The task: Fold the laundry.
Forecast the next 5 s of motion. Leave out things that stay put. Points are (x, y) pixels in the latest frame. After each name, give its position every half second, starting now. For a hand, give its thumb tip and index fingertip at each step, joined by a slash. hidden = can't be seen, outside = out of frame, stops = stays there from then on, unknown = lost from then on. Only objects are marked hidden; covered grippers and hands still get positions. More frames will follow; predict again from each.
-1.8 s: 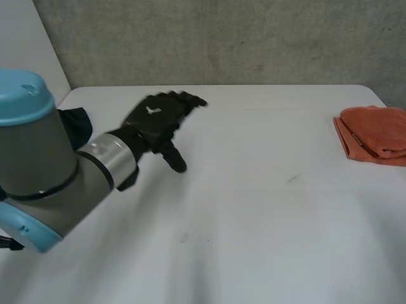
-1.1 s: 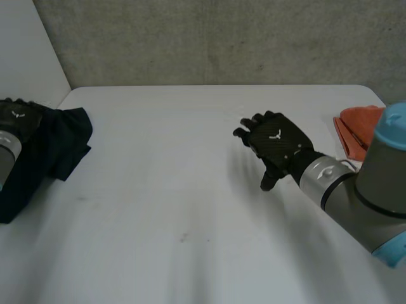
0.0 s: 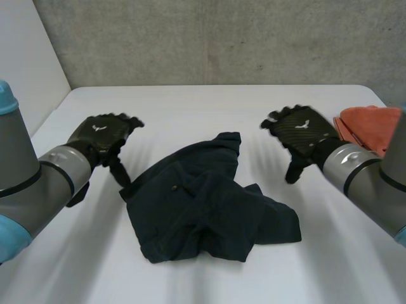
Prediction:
dark navy shorts: (204, 204) (204, 204) (212, 207) (219, 210) (220, 203) (219, 194) (214, 163) (207, 130) (202, 144) (197, 159) (193, 169)
left black-gloved robot hand: (128, 186)/(142, 125) (138, 212)/(152, 179) (174, 183)/(197, 138) (210, 153)/(241, 97) (198, 173)/(222, 126) (173, 207)/(187, 173) (150, 166)/(160, 138) (131, 104)/(143, 75) (131, 148)/(143, 116) (130, 193)/(143, 157) (129, 228)/(143, 188)
right black-gloved robot hand: (290, 181)/(261, 125) (247, 198)/(235, 177) (283, 182)/(267, 147) (318, 167)/(299, 116) (301, 177)/(285, 132) (272, 193)/(258, 160) (279, 148)/(266, 126) (303, 87)/(290, 73) (293, 126)/(280, 108) (284, 164)/(271, 142) (277, 196)/(263, 170)

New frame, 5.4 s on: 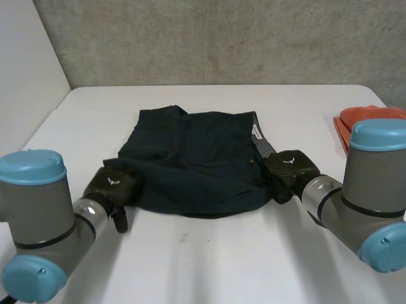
dark navy shorts: (192, 163) (197, 160) (202, 157) (195, 159) (188, 160) (183, 159) (181, 154) (196, 161) (221, 131) (225, 22) (206, 125)
left black-gloved robot hand: (122, 230)/(140, 179) (132, 199)/(146, 168) (136, 183)/(151, 158) (134, 157)/(144, 137) (133, 132)/(138, 116) (133, 106)/(135, 93) (134, 92)/(136, 78) (131, 125)/(134, 111) (126, 175)/(132, 160) outside (145, 130)/(150, 105)
right black-gloved robot hand: (277, 199)/(263, 171) (275, 201)/(259, 171) (280, 199)/(262, 168) (266, 217)/(250, 176) (253, 235)/(237, 184) (235, 246)/(225, 190) (225, 240)/(219, 195) (271, 196)/(260, 170) (330, 143)/(316, 129) outside (279, 143)/(266, 123)

